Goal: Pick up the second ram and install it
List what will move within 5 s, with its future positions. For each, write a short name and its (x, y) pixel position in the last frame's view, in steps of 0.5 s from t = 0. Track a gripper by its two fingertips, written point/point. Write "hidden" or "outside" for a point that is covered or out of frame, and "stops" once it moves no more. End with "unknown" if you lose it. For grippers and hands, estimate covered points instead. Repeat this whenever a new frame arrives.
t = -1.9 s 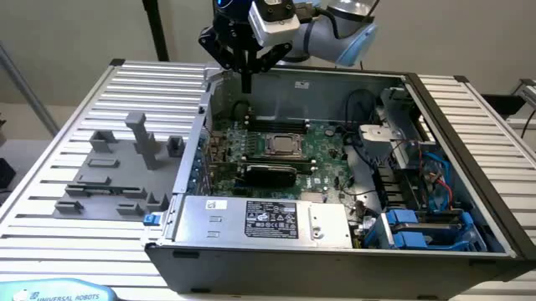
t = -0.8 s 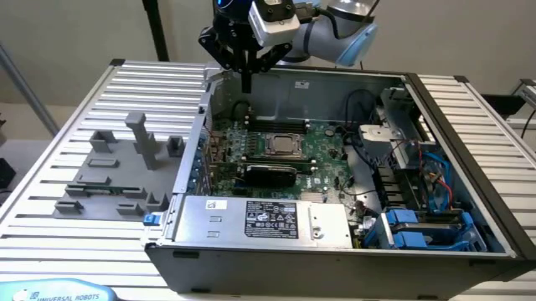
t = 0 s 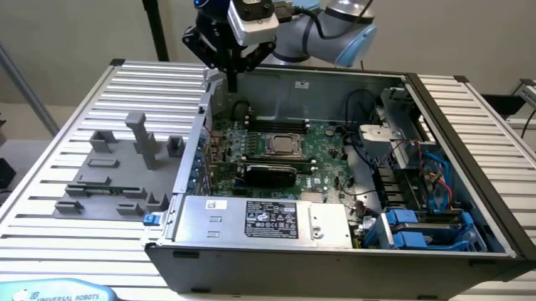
gripper: (236, 89)/(235, 89) (221, 89)/(221, 89) (207, 88)/(207, 88) (192, 88)/(192, 88) (178, 88)/(177, 88) (163, 89)/(163, 88) (149, 89)/(148, 89) (135, 91)/(134, 91) (121, 94)/(120, 94) (107, 97)/(107, 97) (95, 101)/(95, 101)

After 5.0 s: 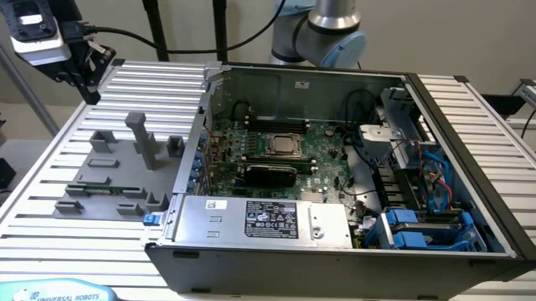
gripper: (95, 101)/(95, 101) (90, 106)/(90, 106) (87, 111)/(87, 111) (87, 114)/(86, 114) stops

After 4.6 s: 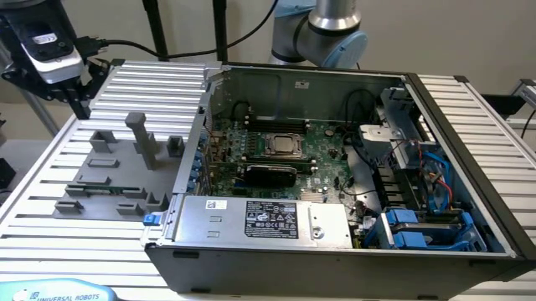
gripper: (86, 116)/(85, 116) (85, 117)/(85, 117) (85, 118)/(85, 118) (85, 120)/(85, 120) (85, 121)/(85, 121) (85, 122)/(84, 122) (85, 124)/(84, 124) (85, 125)/(84, 125) (85, 127)/(85, 127) stops

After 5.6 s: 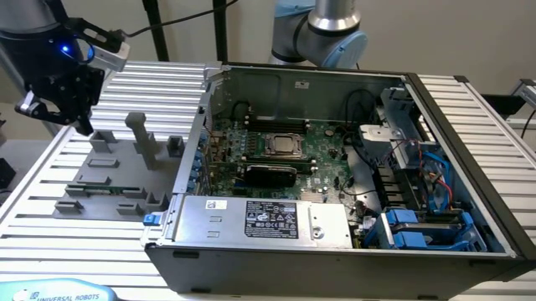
gripper: (86, 132)/(86, 133) (87, 135)/(86, 135) (88, 137)/(87, 137) (88, 139)/(88, 139) (89, 141)/(89, 141) (88, 145)/(88, 145) (88, 148)/(88, 149) (91, 149)/(85, 158) (92, 152)/(86, 163) (94, 156)/(87, 168) (96, 160)/(89, 171)

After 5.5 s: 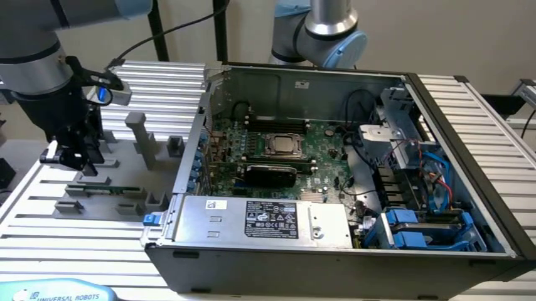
gripper: (98, 163)/(91, 175) (99, 166)/(93, 178) (101, 170)/(95, 181) (103, 173)/(97, 185) (104, 176)/(99, 188) (106, 180)/(100, 192) (109, 183)/(103, 195) (111, 184)/(106, 196) stops

